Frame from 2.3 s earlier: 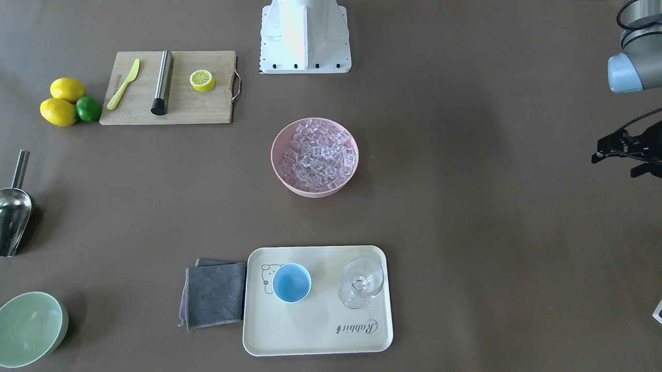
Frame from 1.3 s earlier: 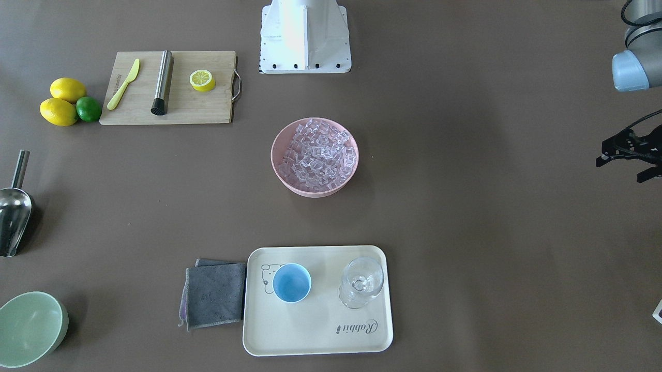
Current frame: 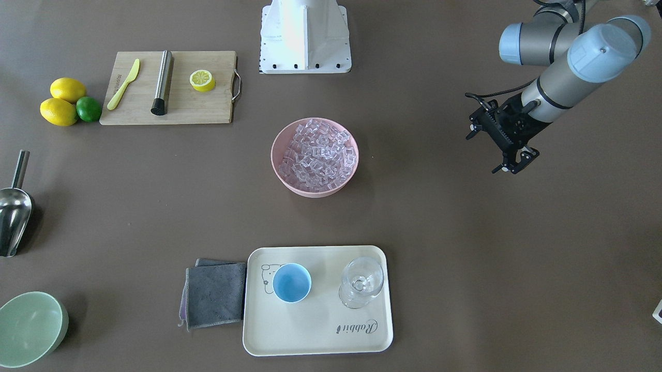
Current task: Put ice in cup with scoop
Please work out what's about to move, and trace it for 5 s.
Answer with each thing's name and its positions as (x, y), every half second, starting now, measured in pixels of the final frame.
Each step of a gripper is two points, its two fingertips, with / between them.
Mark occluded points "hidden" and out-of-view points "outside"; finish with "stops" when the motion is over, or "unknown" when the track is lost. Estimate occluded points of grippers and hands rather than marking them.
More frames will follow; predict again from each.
metal ice scoop: (12, 210) (12, 210) (12, 210) (12, 210) (12, 210) (12, 210) (12, 210) (12, 210) (12, 209) (18, 200) (25, 193)
robot's left gripper: (494, 172)/(470, 141) (470, 177)/(451, 147) (447, 177)/(433, 147) (422, 177)/(414, 148) (405, 179)/(398, 150) (382, 174)/(376, 146) (372, 173)/(366, 146) (363, 175)/(358, 148) (359, 176)/(354, 149) stops
robot's right gripper: outside outside outside outside (22, 165)/outside (37, 165)/(3, 164) (37, 166)/(9, 165) (35, 169)/(14, 168) (32, 168)/(24, 168) (37, 156)/(28, 157) (15, 153)/(4, 157)

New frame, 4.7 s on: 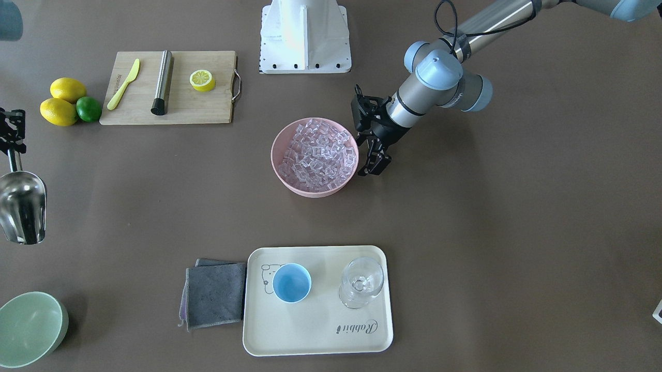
metal ice scoop: (21, 196) (27, 192) (49, 180) (72, 168) (121, 151) (168, 136) (205, 131) (229, 132) (242, 139) (257, 144) (272, 149)
robot's right gripper: (26, 151)/(16, 154) (15, 153)/(5, 158) (25, 145)/(15, 152) (34, 133)/(25, 140) (75, 117)/(68, 126) (108, 113)/(103, 122) (146, 111)/(142, 119) (179, 111)/(177, 119) (197, 112)/(195, 121) (217, 121)/(216, 129) (233, 124)/(233, 132)

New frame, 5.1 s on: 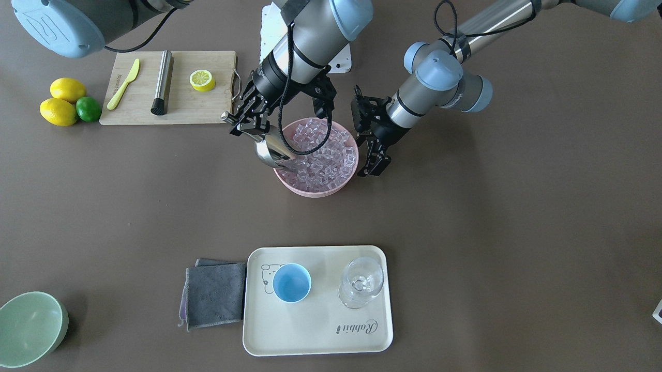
metal ice scoop: (275, 150) (284, 151) (293, 152) (293, 154) (293, 156) (289, 162) (285, 168) (283, 171) (286, 167) (289, 163) (283, 164)
small cluster of clear ice cubes: (309, 161) (316, 162) (323, 163) (324, 162) (326, 161) (322, 165) (317, 170) (315, 172) (318, 169) (321, 166) (314, 169)
robot's right gripper: (234, 125)/(234, 133) (242, 130)/(242, 138) (247, 137)/(248, 145) (250, 148)/(251, 155) (247, 150)/(248, 157) (246, 157)/(246, 164) (240, 164)/(239, 171) (239, 169)/(238, 176) (244, 161)/(243, 169) (244, 160)/(243, 168) (247, 153)/(245, 161)

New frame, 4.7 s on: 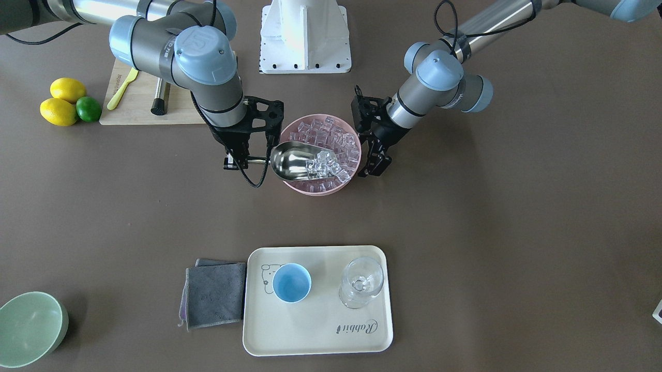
metal ice scoop: (291, 161) (278, 166) (265, 170) (244, 216) (232, 246) (230, 252) (233, 261) (240, 255) (244, 248) (226, 248) (149, 228)
small cluster of clear ice cubes: (323, 164) (308, 172) (293, 181) (264, 228) (246, 257) (244, 263) (248, 272) (260, 266) (275, 264) (297, 283) (295, 283)
robot's left gripper: (359, 178)/(354, 150) (360, 178)/(354, 151) (360, 178)/(354, 151) (360, 178)/(354, 150) (370, 181)/(364, 153) (399, 180)/(390, 150) (423, 176)/(406, 145) (452, 172)/(428, 145) (535, 180)/(500, 158) (657, 167)/(615, 157) outside
robot's right gripper: (246, 158)/(245, 166) (243, 150)/(241, 158) (221, 155)/(217, 163) (198, 187)/(191, 195) (188, 215)/(181, 223) (181, 214)/(174, 223) (182, 221)/(175, 230) (197, 218)/(191, 227) (196, 209)/(190, 218) (184, 215)/(178, 224) (157, 214)/(149, 223)

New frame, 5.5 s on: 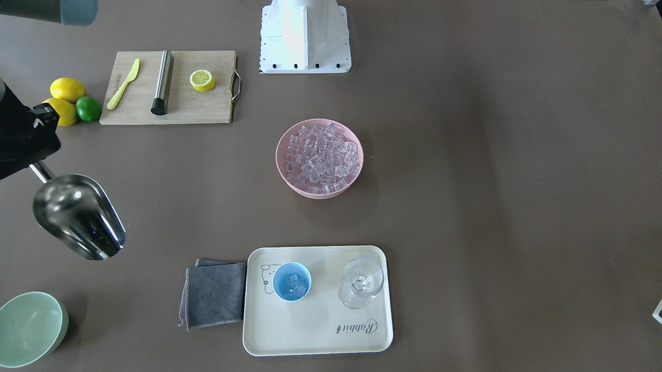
metal ice scoop: (71, 208) hidden hidden hidden hidden (1, 203) (5, 208) (8, 213) stops
robot's right gripper: (47, 160)/(35, 167) outside outside outside (16, 168)/(8, 167) (21, 169)/(12, 169) (24, 170)/(16, 169) (28, 170)/(18, 170) (22, 160)/outside outside outside

